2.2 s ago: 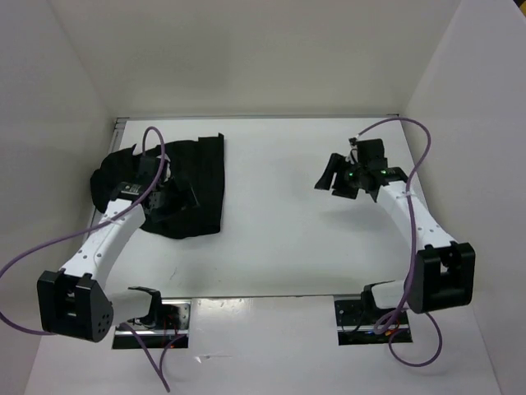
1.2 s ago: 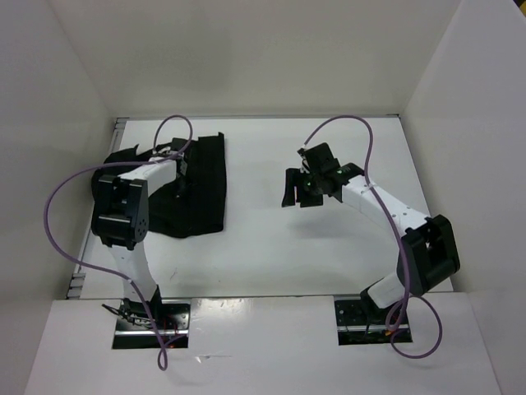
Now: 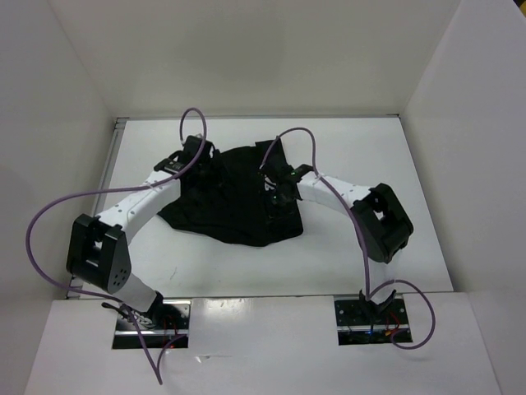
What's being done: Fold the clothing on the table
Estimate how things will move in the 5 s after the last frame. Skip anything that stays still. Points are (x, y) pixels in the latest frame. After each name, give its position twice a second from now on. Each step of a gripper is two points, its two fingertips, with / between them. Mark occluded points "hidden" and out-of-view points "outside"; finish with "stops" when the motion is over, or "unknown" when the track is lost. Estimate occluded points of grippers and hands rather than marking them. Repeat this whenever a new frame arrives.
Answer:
black pleated skirt: (236, 194) (233, 194) (230, 195) (226, 194) (224, 173) (235, 159) (265, 185) (279, 196) (276, 187) (271, 175) (271, 180)
robot's left gripper: (211, 190)/(231, 181) (208, 199)/(228, 190) (207, 200)/(227, 190) (195, 197)/(216, 186) (186, 214)/(205, 203) (192, 217)/(211, 207) (212, 227)/(227, 221) (239, 236)/(253, 230) (259, 232)/(259, 232) (218, 194)/(222, 192) (211, 215)/(229, 204)
robot's right gripper: (265, 225)/(274, 223) (262, 235)/(268, 233) (261, 217)/(261, 217) (259, 172)/(259, 172) (228, 133)/(228, 133) (262, 133)/(262, 133) (328, 204)/(328, 204) (331, 204)/(331, 204) (331, 204)/(331, 204) (322, 211)/(322, 211) (320, 217)/(334, 223)

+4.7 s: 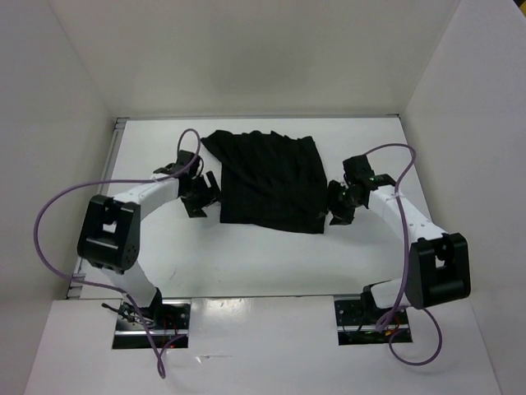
robot's left gripper: (207, 214)/(226, 204) (214, 222)/(229, 212) (225, 213)/(225, 213) (225, 213)/(225, 213) (226, 216)/(226, 216) (211, 220)/(229, 212) (214, 223)/(232, 215) stops
robot's right gripper: (317, 217)/(329, 222) (319, 217)/(332, 223) (317, 208)/(329, 213) (321, 220)/(323, 221) (333, 216)/(333, 216) (334, 217)/(344, 220) (310, 218)/(320, 219) (308, 205)/(316, 206) (312, 209)/(312, 209) (304, 201)/(320, 202) (320, 218)/(325, 218)

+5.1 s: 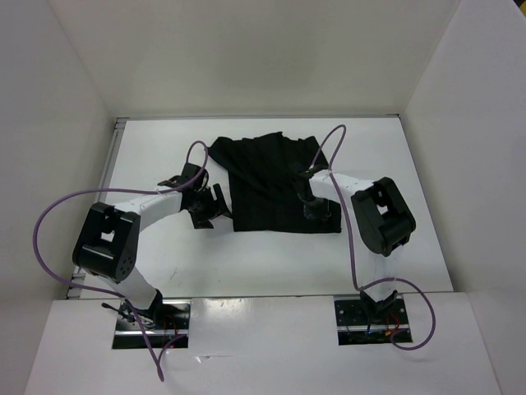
black pleated skirt: (279, 183) (280, 183) (282, 186) (284, 188) (284, 188) (291, 186) (272, 184) (267, 184) (270, 185) (274, 187) (275, 188)
robot's left gripper: (214, 226)/(232, 217) (214, 226)/(232, 217) (214, 226)/(232, 217) (214, 227)/(232, 218) (233, 217)/(237, 215) (246, 217)/(247, 216) (219, 197)/(219, 197) (217, 202)/(217, 202) (217, 205)/(217, 205) (219, 218)/(227, 212) (238, 233)/(239, 233)
robot's right gripper: (321, 221)/(324, 221) (322, 221)/(322, 221) (325, 206)/(325, 206) (319, 219)/(334, 219) (311, 210)/(325, 210) (328, 198)/(342, 202) (336, 200)/(349, 209) (310, 218)/(323, 225) (322, 232)/(322, 232) (333, 225)/(333, 225) (333, 225)/(333, 225)

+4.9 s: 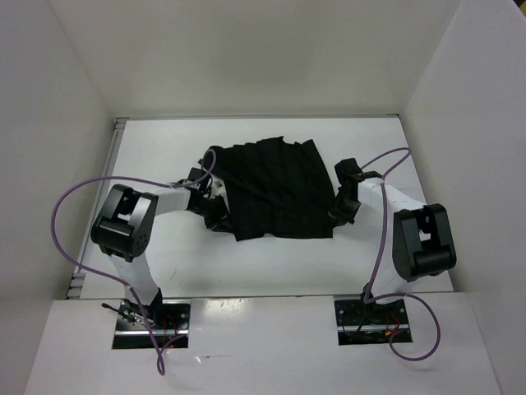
black pleated skirt: (275, 188) (275, 186) (281, 186) (283, 187) (283, 171) (286, 136) (281, 117) (272, 108) (263, 99) (270, 185) (275, 198)
robot's left gripper: (235, 232)/(237, 231) (229, 221)/(229, 221) (223, 229)/(233, 223) (245, 233)/(249, 230) (243, 213)/(243, 213) (236, 90)/(236, 90) (204, 152)/(204, 152) (217, 147)/(217, 147) (207, 82)/(207, 82) (225, 221)/(225, 221) (226, 220)/(226, 220)
robot's right gripper: (333, 225)/(333, 225) (338, 220)/(338, 220) (345, 219)/(345, 219) (344, 220)/(344, 220) (345, 207)/(345, 207) (359, 97)/(359, 97) (358, 150)/(358, 150) (314, 153)/(314, 153) (324, 100)/(324, 100) (316, 223)/(316, 223) (322, 229)/(322, 229)

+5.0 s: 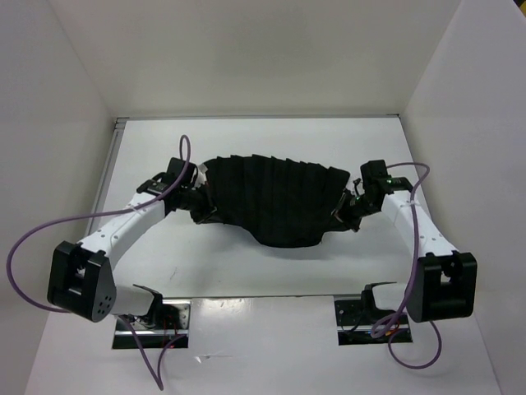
black pleated skirt: (275, 198) (278, 178) (278, 179) (276, 177) (275, 174) (273, 171) (273, 170) (273, 171) (274, 177) (273, 184) (267, 187)
robot's left gripper: (226, 220)/(226, 220) (228, 190)/(228, 190) (225, 197)/(225, 197) (226, 196)/(226, 196) (225, 169)/(228, 166) (208, 159)/(222, 143) (250, 159)/(250, 159) (258, 171)/(258, 171) (257, 171)/(257, 171) (252, 174)/(252, 174) (238, 172)/(250, 161)
robot's right gripper: (322, 229)/(322, 229) (328, 197)/(328, 197) (329, 210)/(329, 210) (328, 206)/(328, 206) (320, 166)/(324, 173) (323, 138)/(333, 147) (332, 162)/(333, 162) (319, 171)/(319, 171) (310, 194)/(310, 194) (317, 221)/(317, 221) (328, 181)/(341, 193)

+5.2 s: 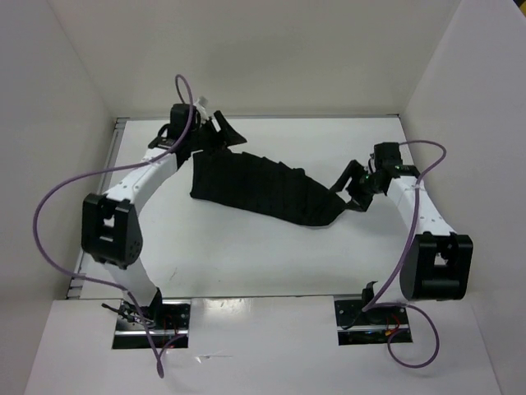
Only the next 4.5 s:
black pleated skirt: (264, 188) (264, 188) (257, 184) (254, 184) (253, 187) (262, 193) (272, 201) stops
robot's left gripper: (231, 151)/(245, 141) (207, 182)/(224, 173) (208, 203)/(225, 194) (222, 193)/(238, 188) (245, 191)/(245, 191) (256, 200)/(256, 200) (296, 222)/(296, 222) (239, 175)/(250, 172) (219, 202)/(219, 202) (238, 204)/(238, 204)
robot's right gripper: (328, 193)/(342, 206) (320, 209)/(333, 223) (306, 192)/(317, 206) (288, 205)/(288, 205) (297, 207)/(297, 207) (301, 207)/(301, 207) (296, 190)/(296, 190) (298, 190)/(298, 190) (294, 192)/(294, 192) (257, 187)/(257, 187)

